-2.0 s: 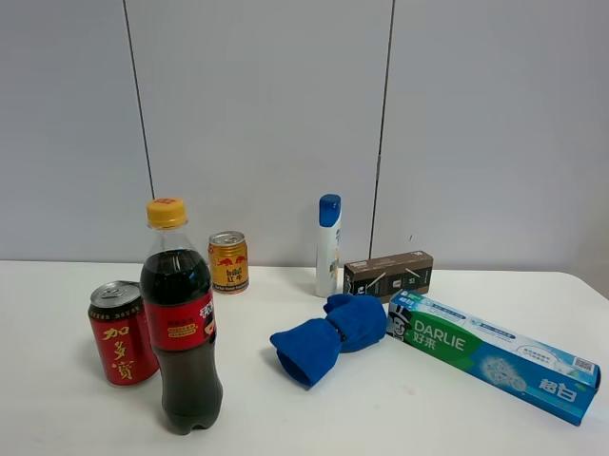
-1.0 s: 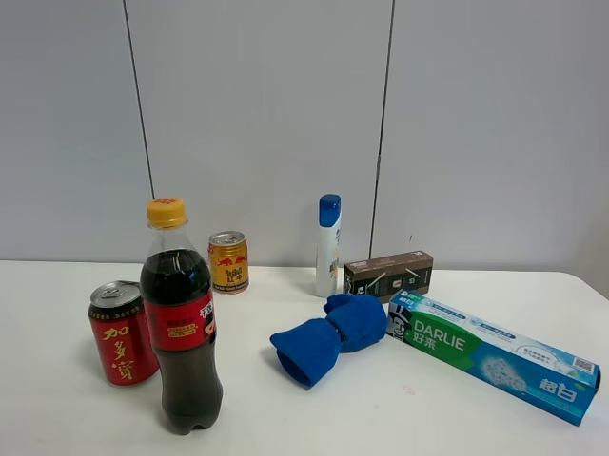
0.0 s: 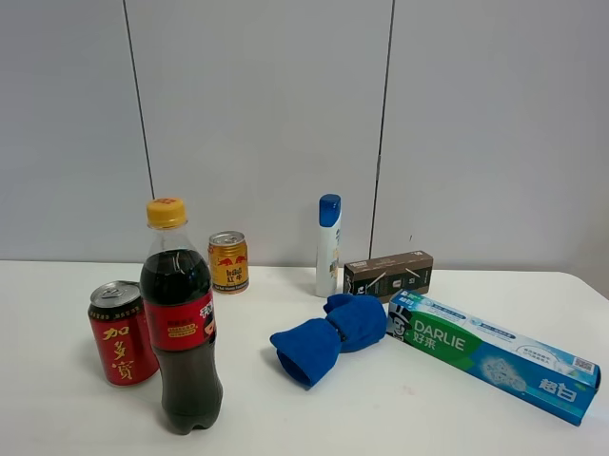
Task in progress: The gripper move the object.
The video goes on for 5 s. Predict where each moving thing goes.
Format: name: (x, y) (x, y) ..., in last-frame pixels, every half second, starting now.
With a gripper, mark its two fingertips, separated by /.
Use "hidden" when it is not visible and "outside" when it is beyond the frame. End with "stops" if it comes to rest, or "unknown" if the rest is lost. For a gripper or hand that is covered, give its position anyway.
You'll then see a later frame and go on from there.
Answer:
black gripper: outside outside (0, 209)/(39, 179) (20, 213)/(99, 182) (67, 252)/(144, 225) (65, 271)/(146, 246) (82, 283)/(159, 260) (81, 287)/(158, 271) (84, 302)/(160, 287) (85, 316)/(162, 300) (87, 324)/(163, 308)

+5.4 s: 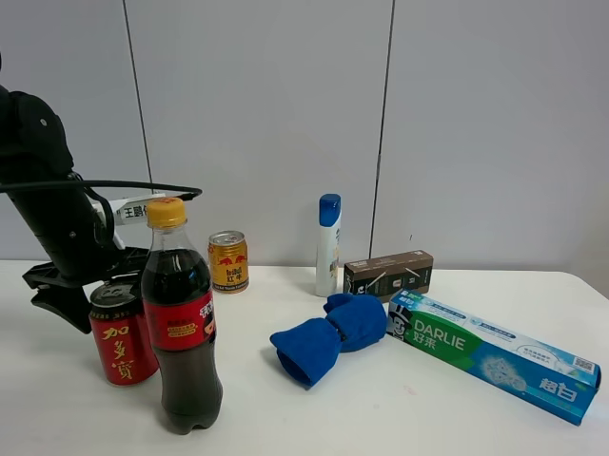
red drink can with gold characters: (124, 333) (124, 333) (122, 333) (109, 312) (93, 283) (56, 217) (19, 152) (61, 95) (157, 44) (267, 73) (367, 190)
black gripper: (88, 331)/(164, 315) (88, 340)/(164, 325) (96, 342)/(152, 333) (84, 319)/(138, 314) (67, 288)/(124, 288) (39, 223)/(78, 221) (11, 159)/(32, 154) (42, 98)/(74, 92) (113, 40)/(174, 33) (228, 75)/(301, 77) (339, 187)/(398, 203)

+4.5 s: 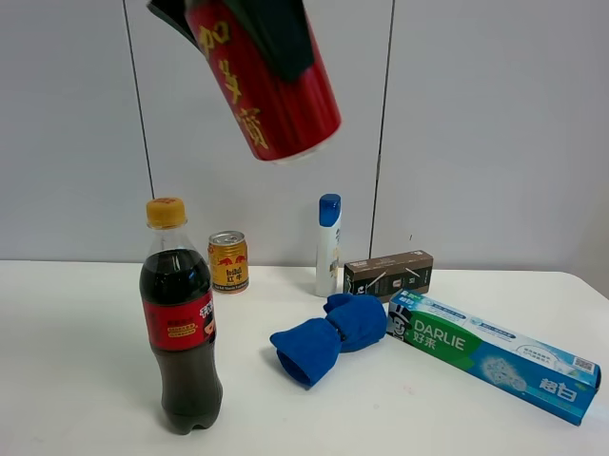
red drink can with gold characters: (263, 68) (363, 185) (388, 279) (404, 340) (403, 362) (399, 368) stops
black gripper: (224, 70)/(297, 72) (334, 183)/(394, 198) (366, 277)/(415, 300) (385, 338)/(427, 366) (384, 361)/(424, 390) (379, 369)/(417, 399) (373, 364)/(421, 401) (373, 310)/(449, 363) (343, 214)/(418, 259) (189, 145)/(261, 174) (47, 82)/(116, 96)

